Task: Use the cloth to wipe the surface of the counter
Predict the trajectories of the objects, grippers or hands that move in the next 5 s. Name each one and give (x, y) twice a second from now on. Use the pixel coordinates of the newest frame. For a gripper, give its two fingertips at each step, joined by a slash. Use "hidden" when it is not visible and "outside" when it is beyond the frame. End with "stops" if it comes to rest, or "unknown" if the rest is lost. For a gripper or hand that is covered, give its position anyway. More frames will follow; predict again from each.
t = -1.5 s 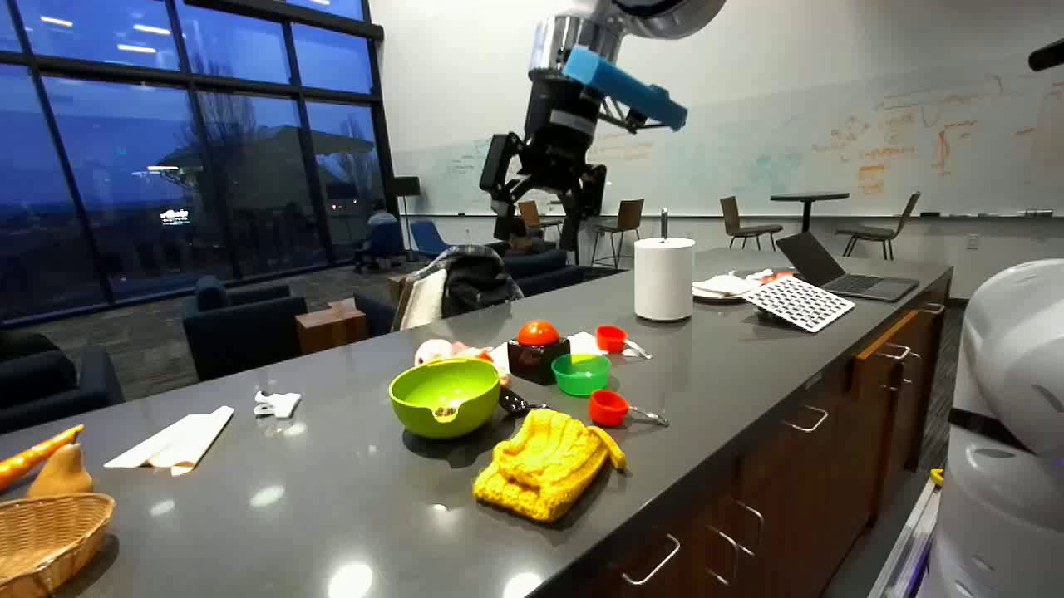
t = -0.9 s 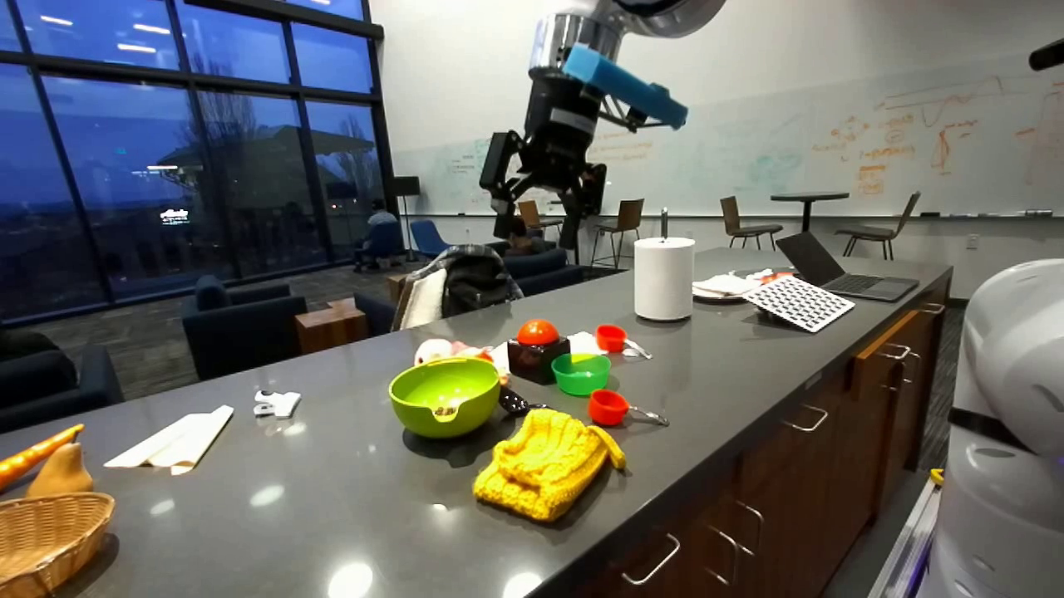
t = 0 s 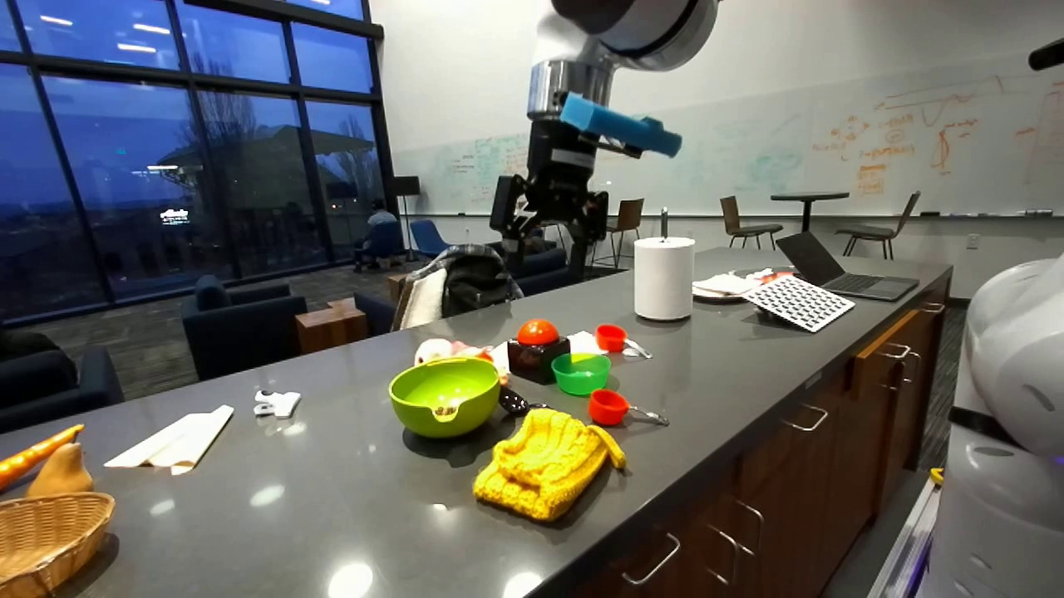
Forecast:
gripper: (573, 278)/(517, 277) (583, 310)/(530, 314) (583, 311)/(529, 315) (582, 346)/(528, 354) (584, 382)/(531, 394) (582, 409)/(530, 424) (581, 427)/(530, 443) (578, 449)/(527, 466) (576, 472)/(525, 489) (573, 475)/(522, 492) (568, 471)/(514, 486)

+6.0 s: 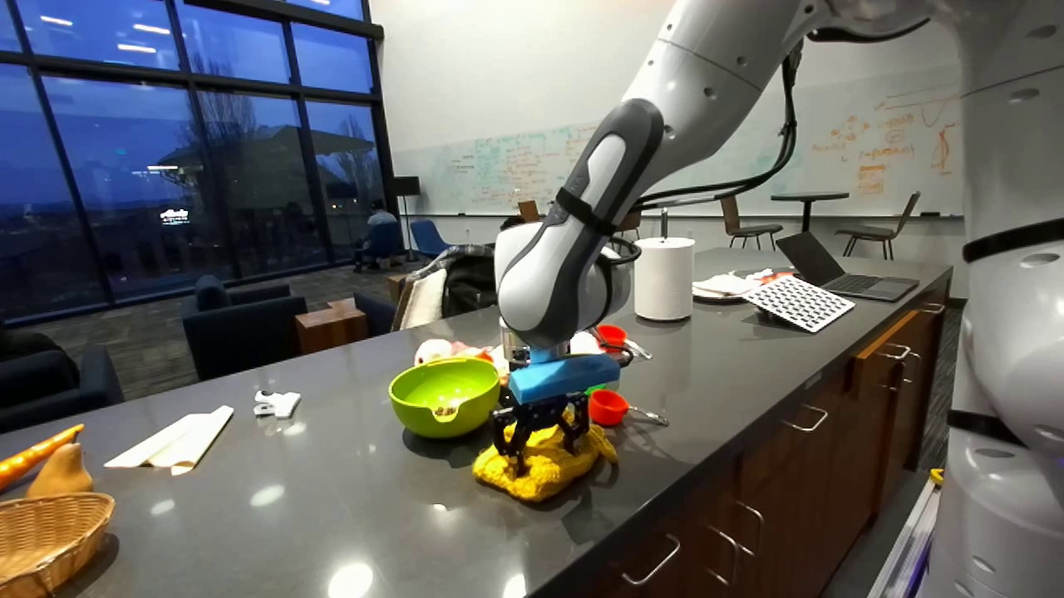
yellow knitted cloth: (542, 460) (548, 454) (544, 458) (520, 476) (491, 500) (464, 525) (459, 534) (488, 527) (527, 516) (563, 499) (576, 481)
gripper: (566, 464)/(521, 477) (557, 465)/(540, 470) (547, 473)/(536, 477) (532, 488)/(521, 493) (505, 512)/(494, 520) (478, 538)/(468, 548) (475, 549)/(464, 559) (493, 545)/(481, 553) (540, 534)/(528, 541) (585, 512)/(573, 519) (592, 496)/(581, 502)

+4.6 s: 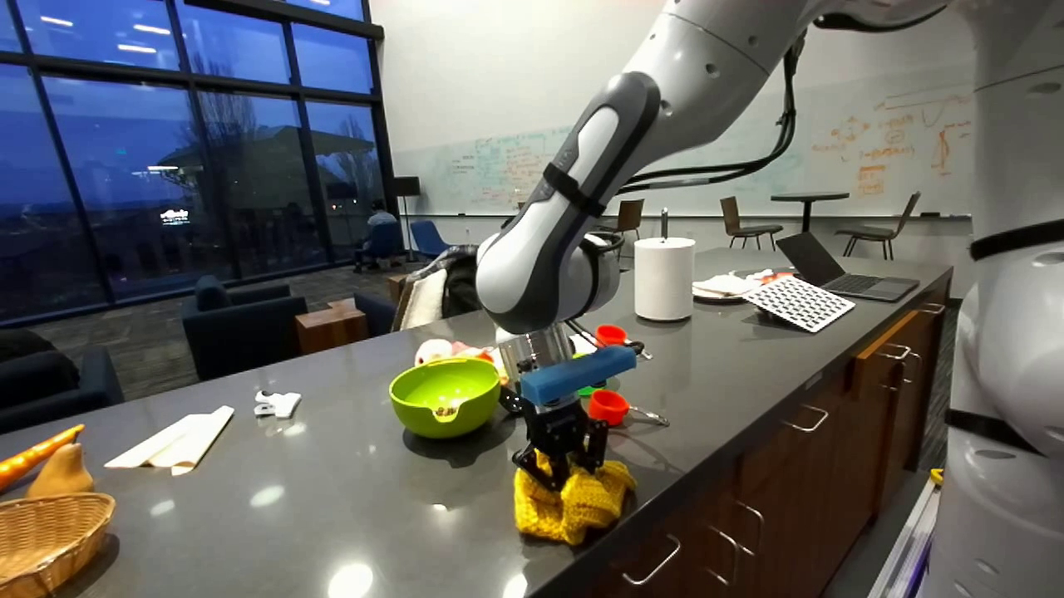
yellow knitted cloth: (570, 495) (577, 477) (577, 463) (567, 448) (548, 442) (525, 441) (505, 438) (496, 435) (501, 430) (515, 424) (518, 426)
gripper: (588, 509)/(576, 515) (593, 491)/(583, 497) (589, 473)/(578, 478) (578, 453)/(568, 458) (560, 458)/(550, 462) (533, 458)/(523, 461) (508, 451)/(498, 454) (492, 446)/(483, 449) (496, 444)/(486, 447) (518, 433)/(509, 435) (537, 429)/(528, 431)

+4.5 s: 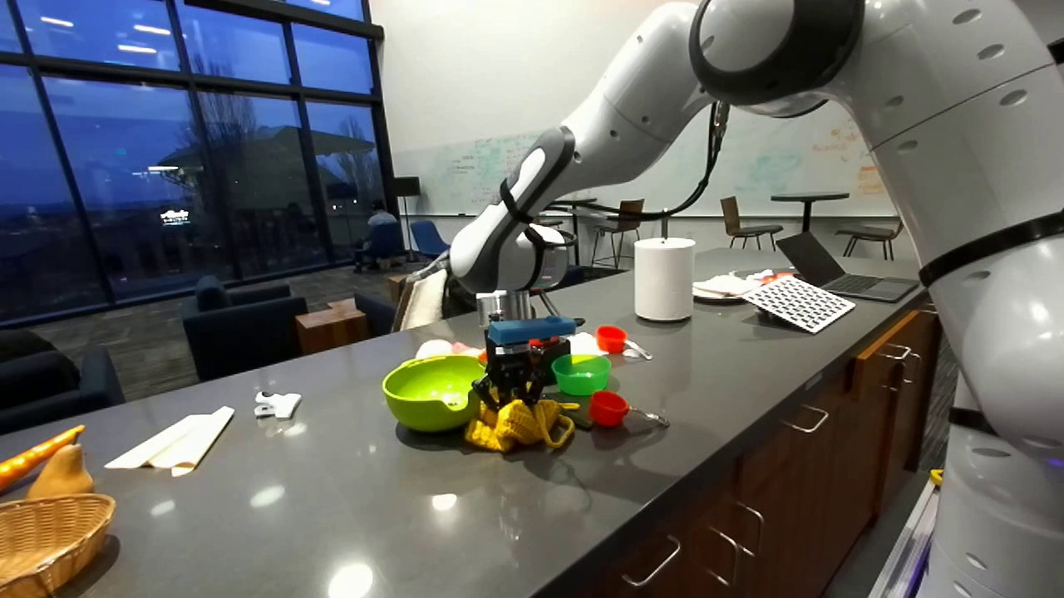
yellow knitted cloth: (515, 424) (518, 427) (522, 430) (487, 462) (443, 499) (443, 513) (450, 523) (500, 519) (554, 511) (583, 492) (567, 480)
gripper: (520, 432)/(511, 435) (537, 429)/(528, 431) (530, 440)/(520, 442) (496, 476)/(485, 478) (453, 507)/(441, 511) (444, 532)/(431, 536) (461, 542)/(447, 544) (508, 544)/(494, 545) (572, 528)/(559, 530) (600, 506)/(588, 510) (579, 490)/(567, 495)

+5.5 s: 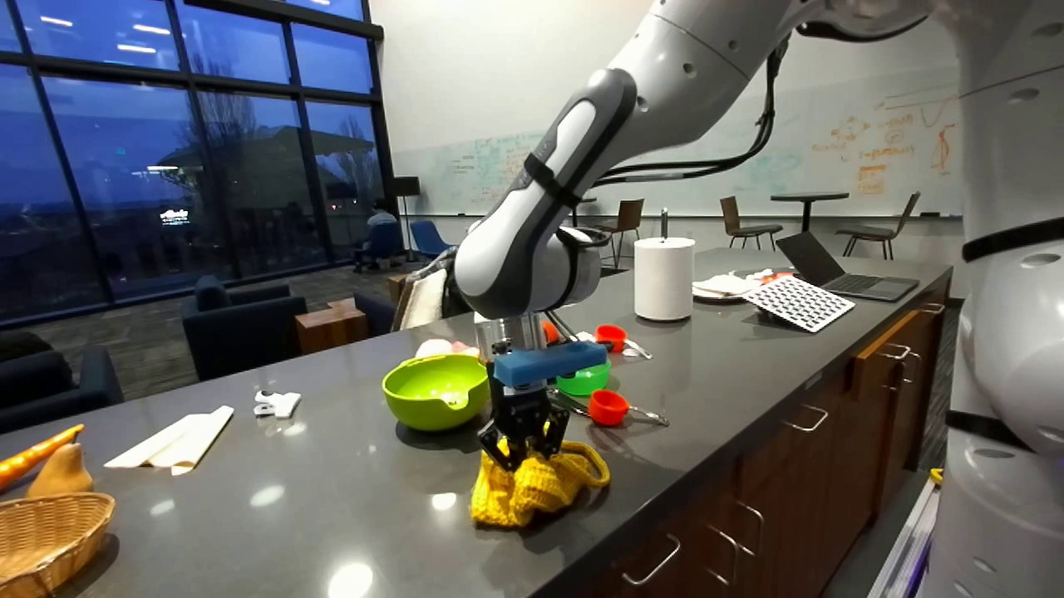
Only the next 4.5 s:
yellow knitted cloth: (530, 483) (512, 487) stops
gripper: (539, 492)/(527, 497) (516, 493)/(505, 498) (530, 478)/(495, 495) (536, 455)/(483, 479) (537, 428)/(486, 451) (556, 390)/(508, 411) (571, 347)/(523, 363) (583, 319)/(539, 336) (566, 300)/(531, 315) (565, 271)/(527, 280)

